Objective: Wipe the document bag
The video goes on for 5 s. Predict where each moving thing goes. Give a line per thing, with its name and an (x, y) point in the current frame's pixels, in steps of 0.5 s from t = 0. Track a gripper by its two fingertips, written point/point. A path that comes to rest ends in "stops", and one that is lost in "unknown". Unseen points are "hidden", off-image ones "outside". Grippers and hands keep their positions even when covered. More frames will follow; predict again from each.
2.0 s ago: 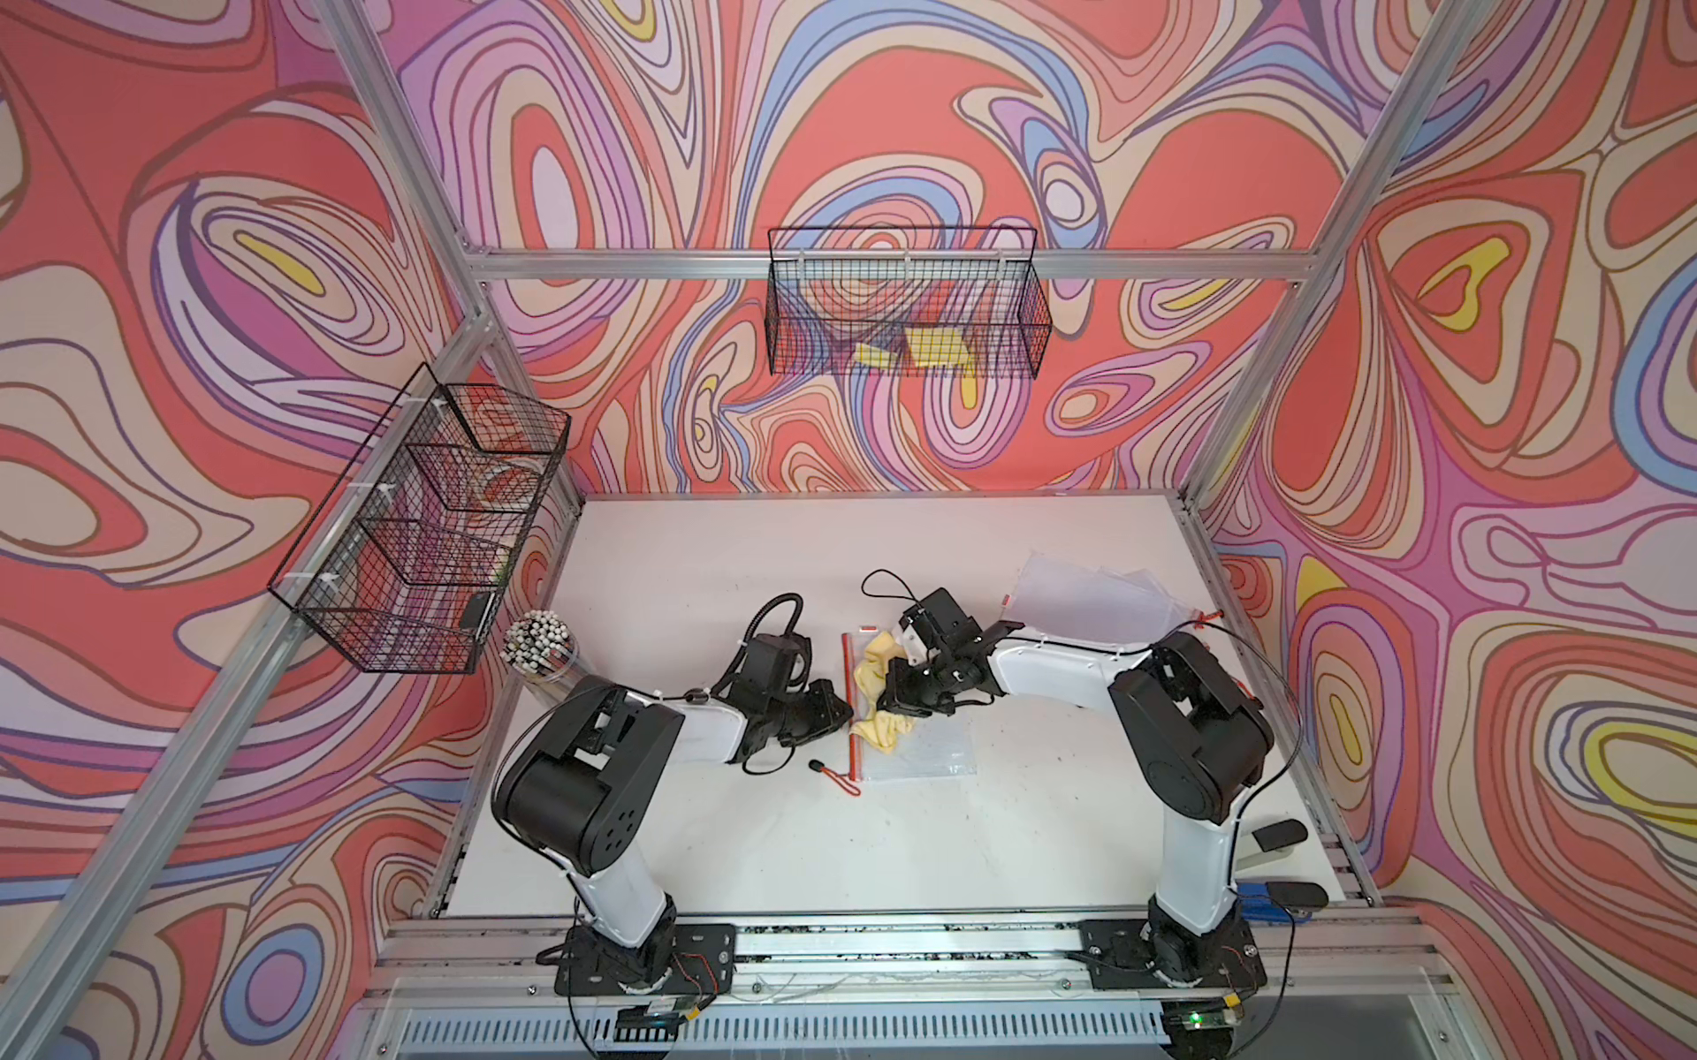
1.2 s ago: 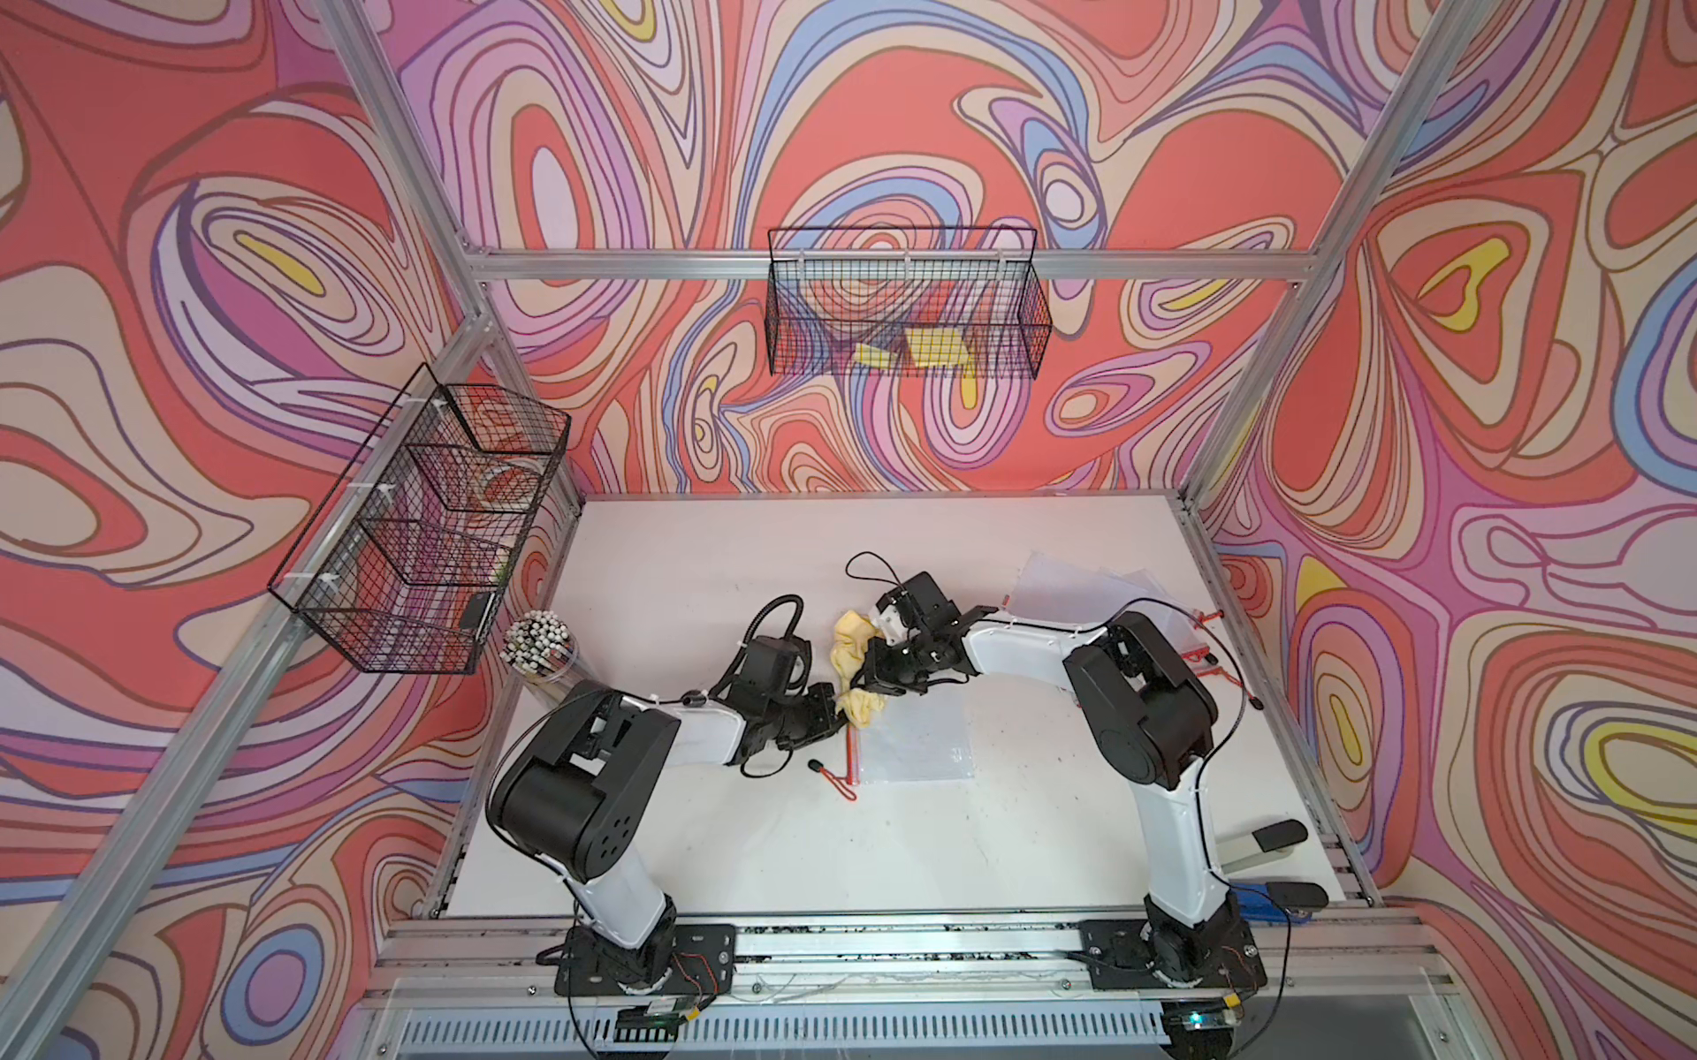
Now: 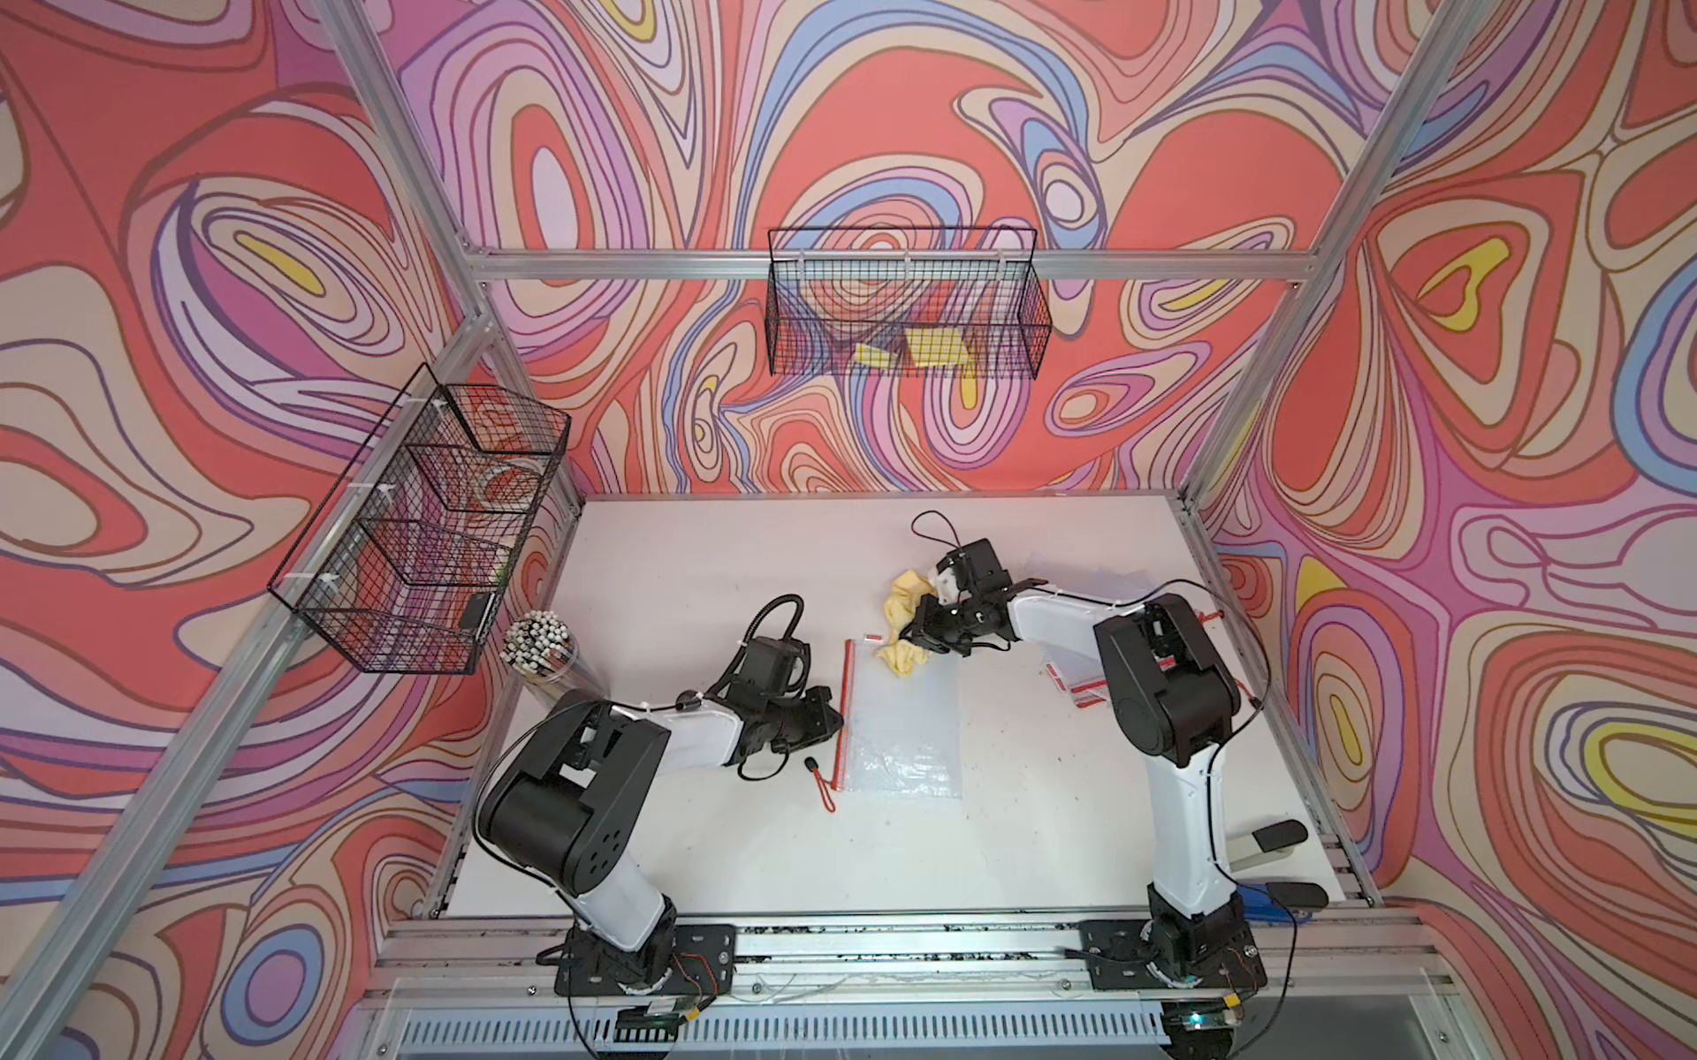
yellow cloth: (907, 623) (841, 686) (947, 652) (945, 671) (945, 688) (951, 698) (861, 749) (898, 747) (866, 753) (950, 747) (889, 723)
robot's right gripper: (905, 637)/(906, 638) (841, 708)/(843, 708) (944, 671)/(946, 672) (879, 725)/(881, 725) (902, 714)/(904, 714) (923, 723)/(925, 724) (856, 771)/(858, 771) (947, 758)/(949, 759) (849, 773)/(851, 774) (959, 767)/(961, 768) (868, 727)/(870, 727)

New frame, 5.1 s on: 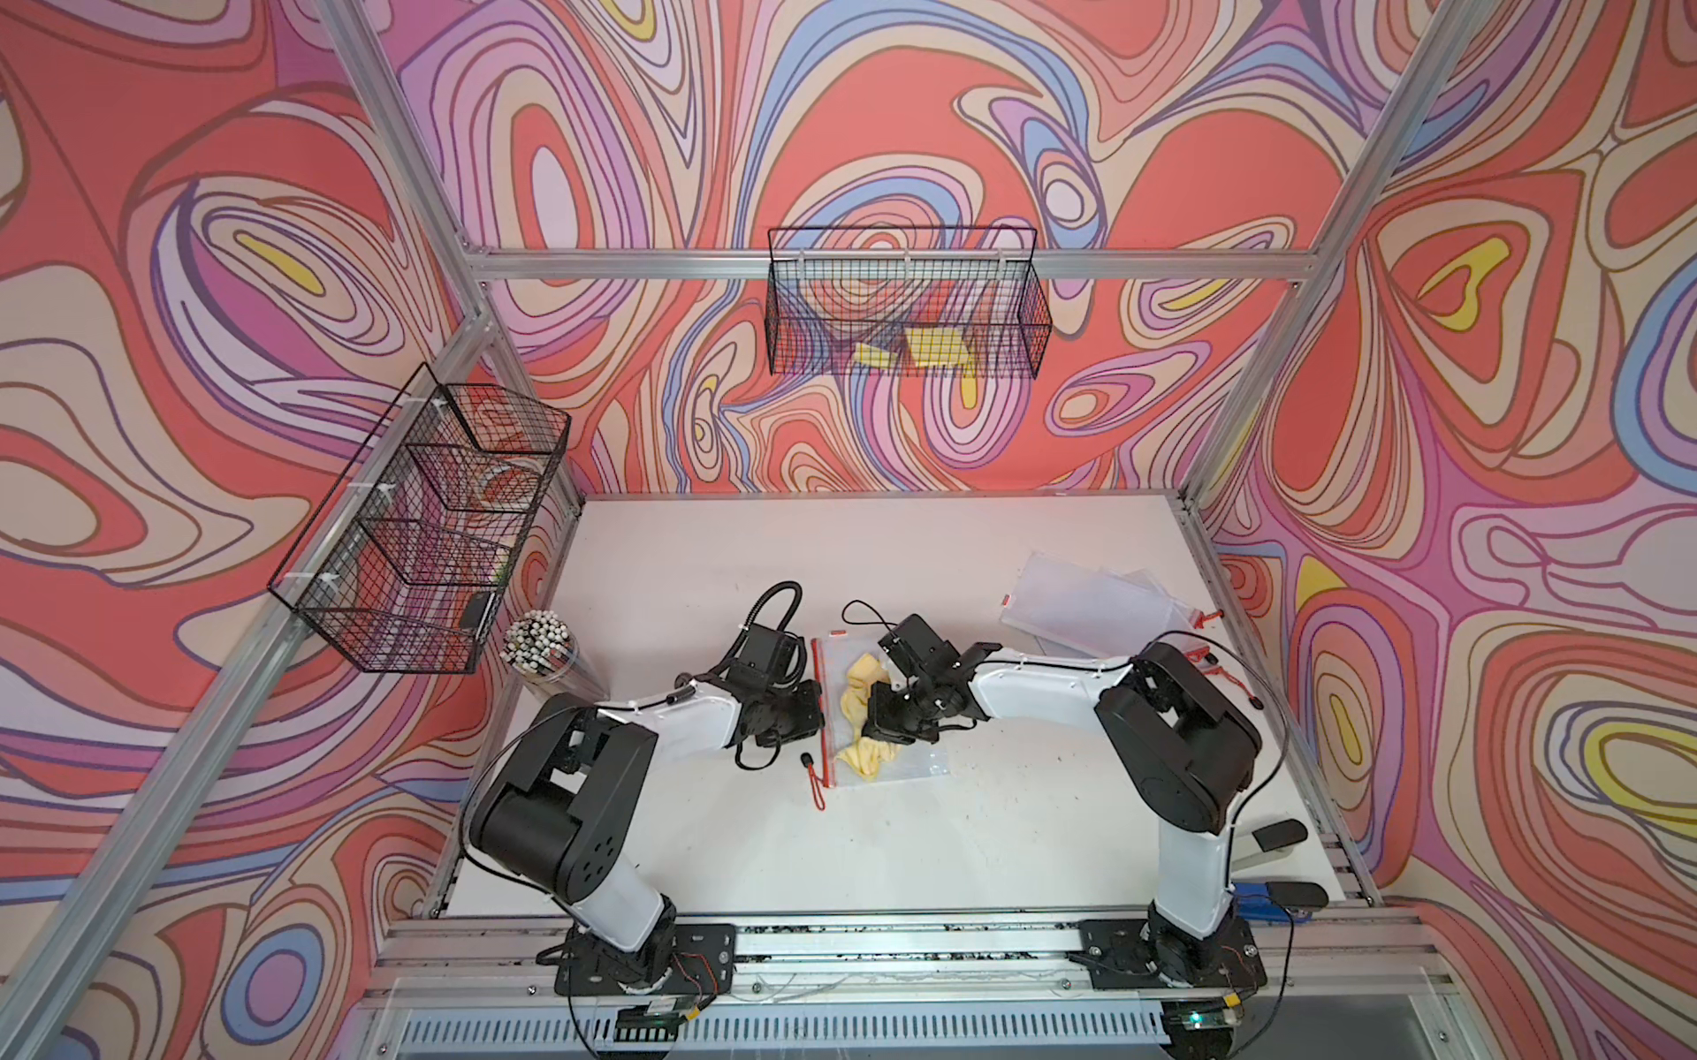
yellow cloth: (867, 718) (943, 701) (973, 694) (984, 698) (1009, 688) (947, 662) (872, 662) stops
translucent document bag with red zipper: (880, 708) (839, 698) (744, 670) (755, 707) (816, 719) (824, 710) stops
robot's left gripper: (820, 720)/(821, 720) (797, 715)/(798, 714) (708, 641)/(709, 640) (770, 661)/(771, 661) (896, 718)/(902, 720) (790, 680)/(842, 671) (732, 783)/(771, 751) (754, 762)/(782, 733) (744, 766)/(772, 734) (745, 752)/(768, 719) (758, 731)/(779, 701)
robot's right gripper: (867, 734)/(869, 734) (972, 710)/(974, 711) (968, 710)/(970, 711) (980, 718)/(982, 719) (1008, 707)/(1010, 707) (932, 660)/(935, 660) (877, 674)/(880, 673) stops

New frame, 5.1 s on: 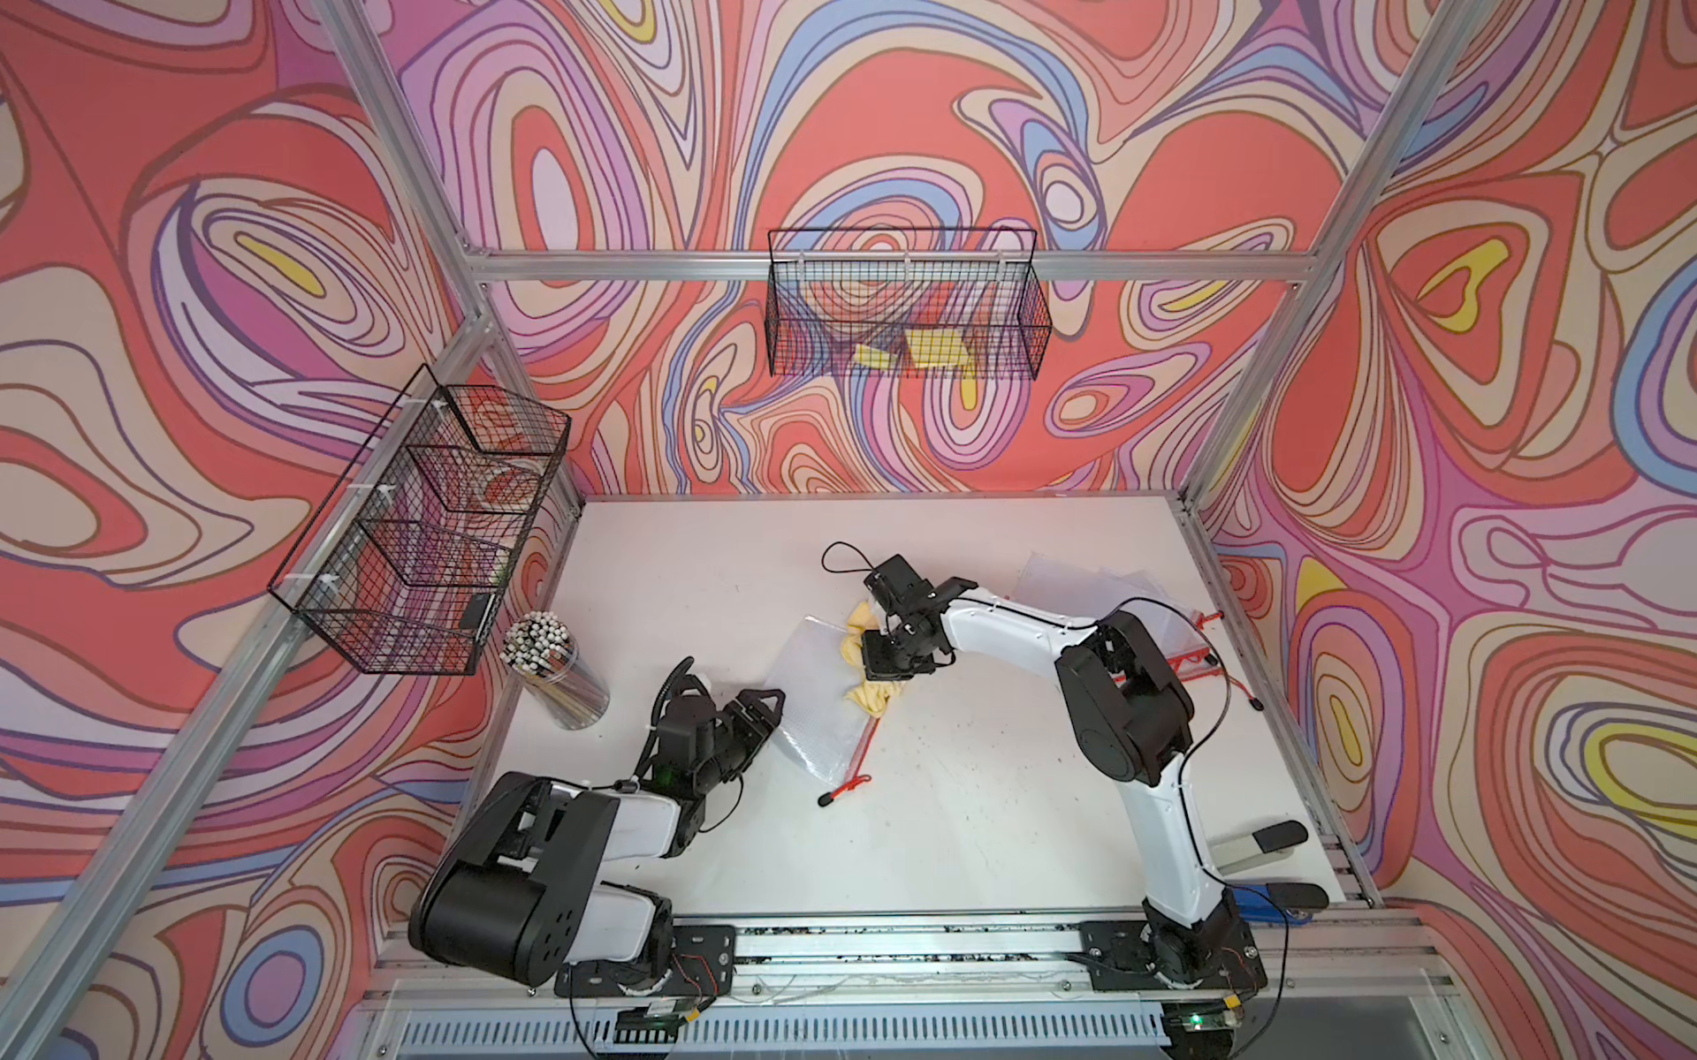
yellow cloth: (870, 662) (868, 661) (867, 660) (867, 662) (862, 664) (831, 690) (785, 731) (808, 703) (815, 680) (815, 670) (835, 646)
translucent document bag with red zipper: (825, 702) (823, 700) (822, 701) (822, 704) (819, 708) (818, 714) (819, 721) (823, 723) (825, 723) (827, 722) (819, 742)
robot's left gripper: (762, 727)/(782, 698) (777, 722)/(794, 694) (784, 724)/(796, 699) (774, 740)/(781, 729) (754, 745)/(755, 744) stops
robot's right gripper: (872, 675)/(874, 675) (870, 675)/(872, 675) (870, 675)/(872, 675) (869, 675)/(871, 675) (866, 676)/(868, 676) (817, 727)/(819, 726) (788, 750)/(790, 750) (840, 698)/(843, 699) (777, 735)/(779, 735) (826, 674)/(827, 674) (805, 692)/(806, 692)

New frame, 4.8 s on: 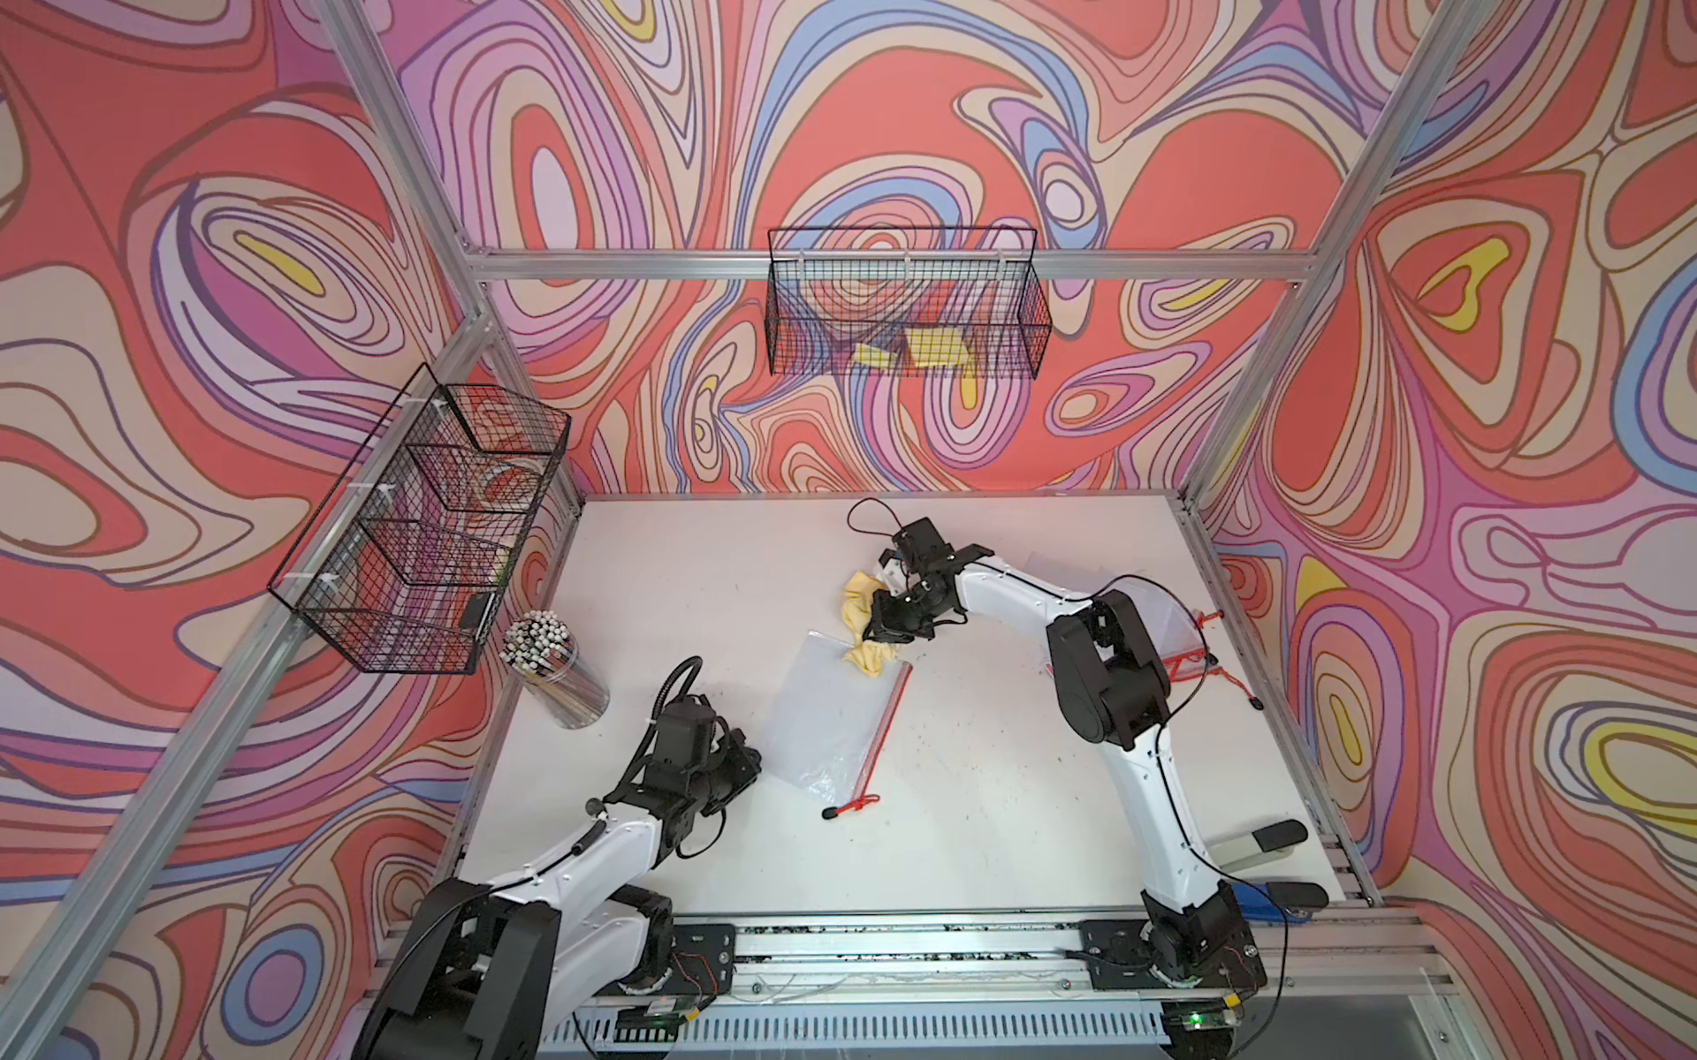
yellow cloth: (867, 623) (788, 681) (844, 646) (782, 717) (779, 727) (777, 737) (861, 698) (833, 738) (868, 729) (886, 724) (830, 751)
translucent document bag with red zipper: (830, 721) (803, 774) (846, 745) (848, 744) (844, 743) (841, 742) (831, 728) stops
robot's right gripper: (864, 641)/(866, 641) (801, 713)/(803, 712) (821, 658)/(823, 657) (792, 729)/(794, 729) (859, 643)/(860, 644) (783, 751)/(785, 751) (855, 724)/(857, 724) (846, 740)/(848, 740) (861, 765)/(863, 766) (883, 734)/(886, 734) (832, 786)/(834, 786)

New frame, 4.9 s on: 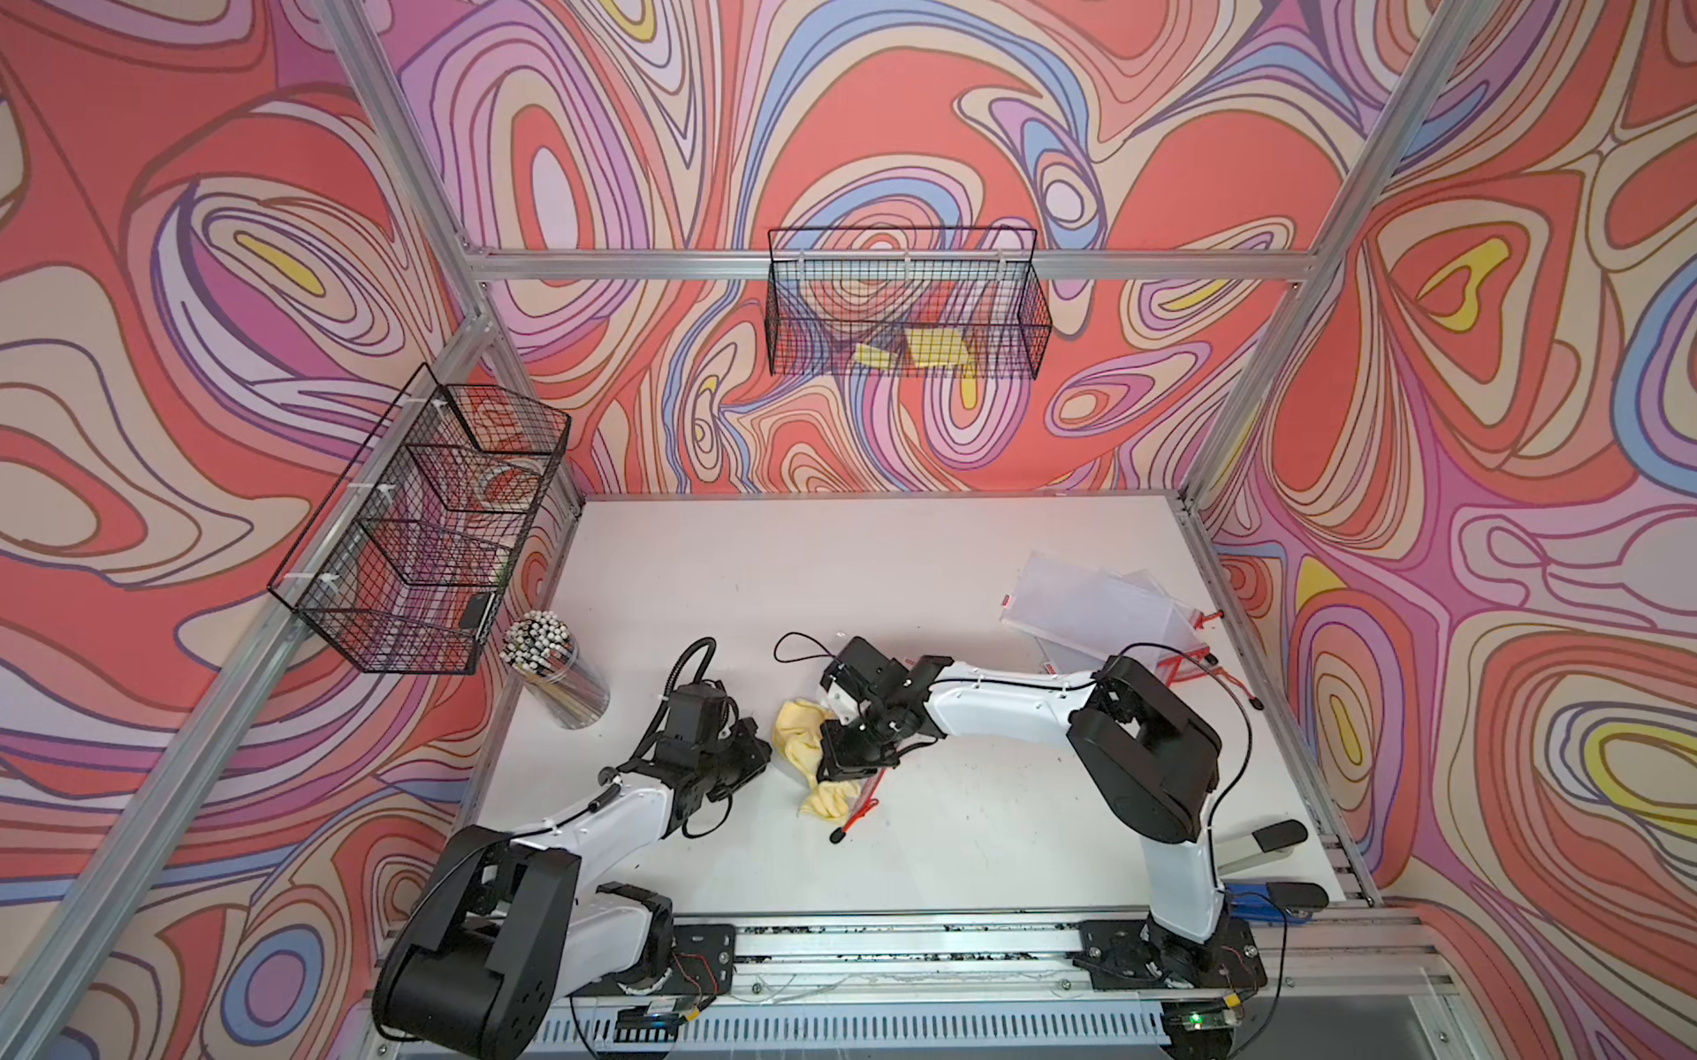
yellow cloth: (811, 758) (906, 723) (1012, 652) (1134, 597) (1178, 598) (1095, 625) (986, 655) (956, 662) (988, 667) (988, 693) (973, 689)
translucent document bag with red zipper: (835, 721) (842, 717) (855, 670) (971, 586) (1066, 589) (1083, 615) stops
robot's left gripper: (767, 749)/(768, 749) (767, 750)/(768, 750) (800, 628)/(800, 627) (980, 532)/(980, 532) (1050, 507)/(1050, 507) (975, 621)/(1006, 605) (833, 579)/(897, 572) (664, 612)/(736, 591) (599, 643)/(675, 616) (610, 647)/(682, 621) (698, 650)/(753, 624)
robot's right gripper: (821, 778)/(823, 777) (924, 764)/(926, 764) (988, 645)/(990, 646) (1127, 608)/(1129, 610) (1158, 616)/(1161, 618) (1110, 619)/(1113, 620) (980, 653)/(982, 653) (918, 641)/(975, 653) (982, 596)/(1046, 610) (905, 644)/(943, 653) (892, 648)/(938, 655)

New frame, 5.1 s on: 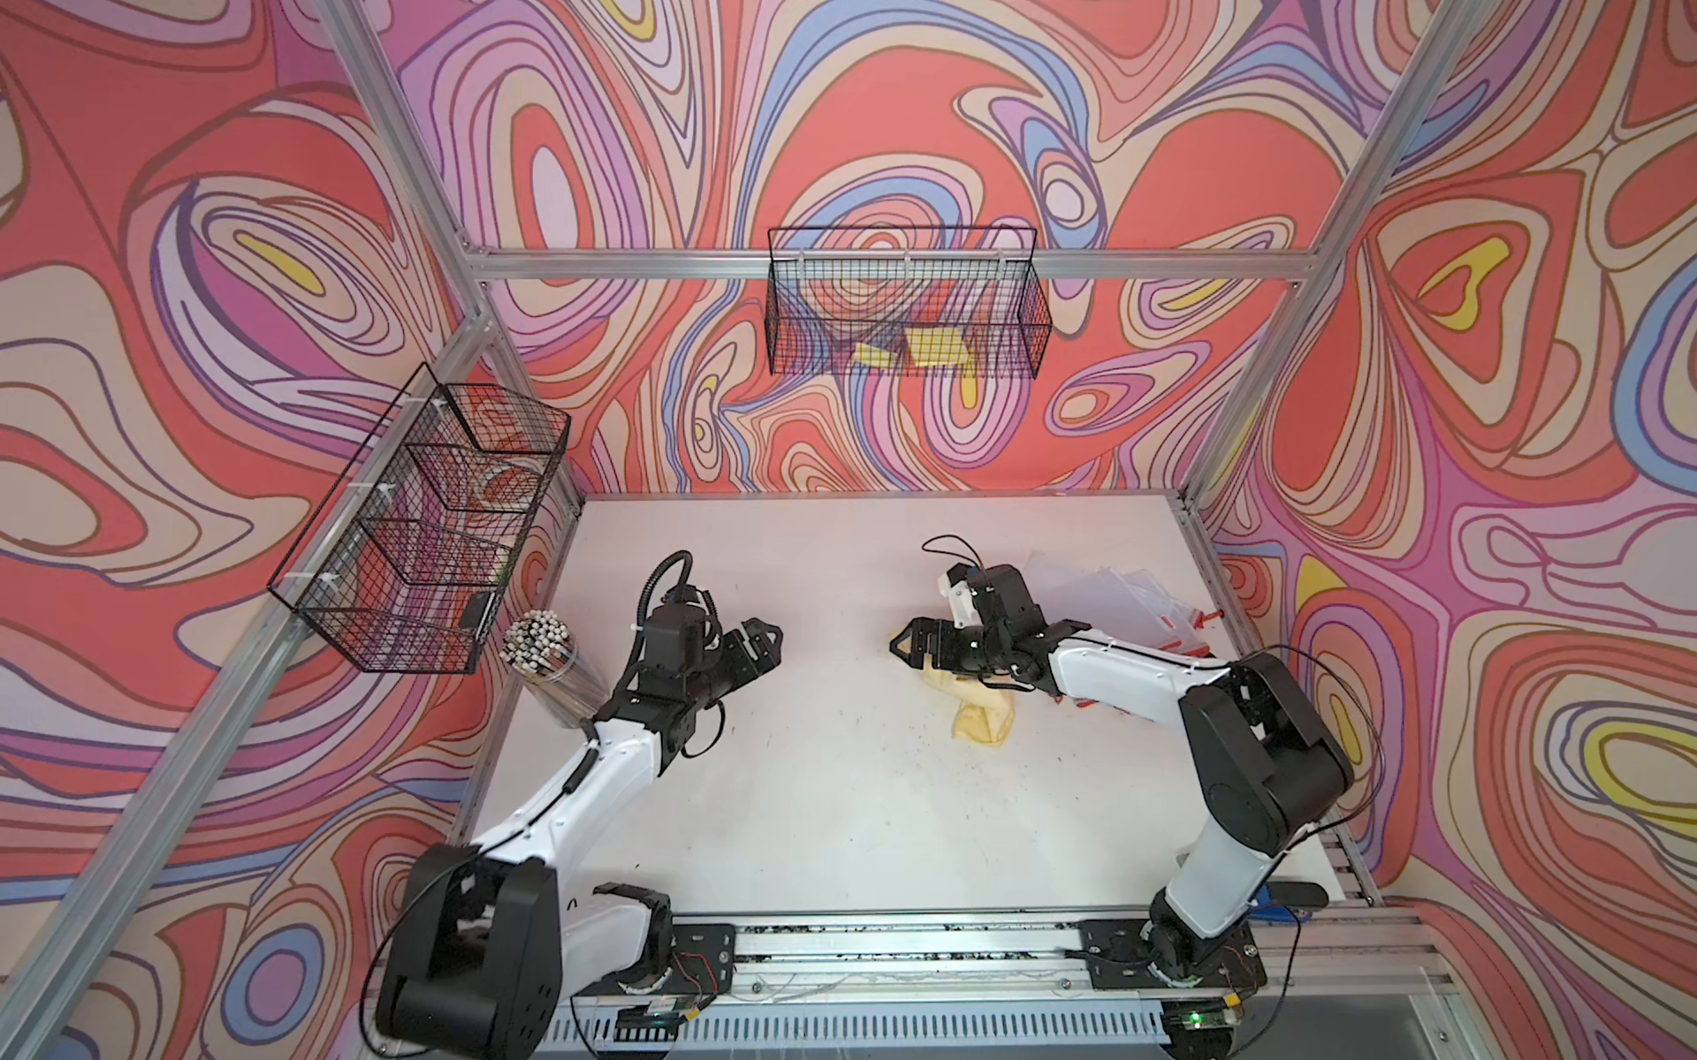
yellow cloth: (973, 689) (968, 686) (963, 686) (961, 688) (956, 683) (944, 670) (931, 665) stops
robot's left gripper: (735, 657)/(779, 632) (821, 626)/(839, 604) (871, 648)/(887, 632) (890, 651)/(904, 639) (891, 651)/(892, 650) (875, 631)/(885, 626) (770, 595)/(825, 590) (611, 641)/(685, 631) (645, 653)/(710, 650) (661, 643)/(723, 643) (666, 651)/(728, 653)
robot's right gripper: (891, 647)/(937, 654) (887, 655)/(924, 658) (881, 650)/(913, 653) (878, 651)/(907, 653) (894, 641)/(929, 642) (954, 601)/(999, 597) (981, 605)/(1033, 606) (1102, 621)/(1174, 645) (1134, 645)/(1203, 674) (1095, 613)/(1161, 630) (1085, 608)/(1151, 621)

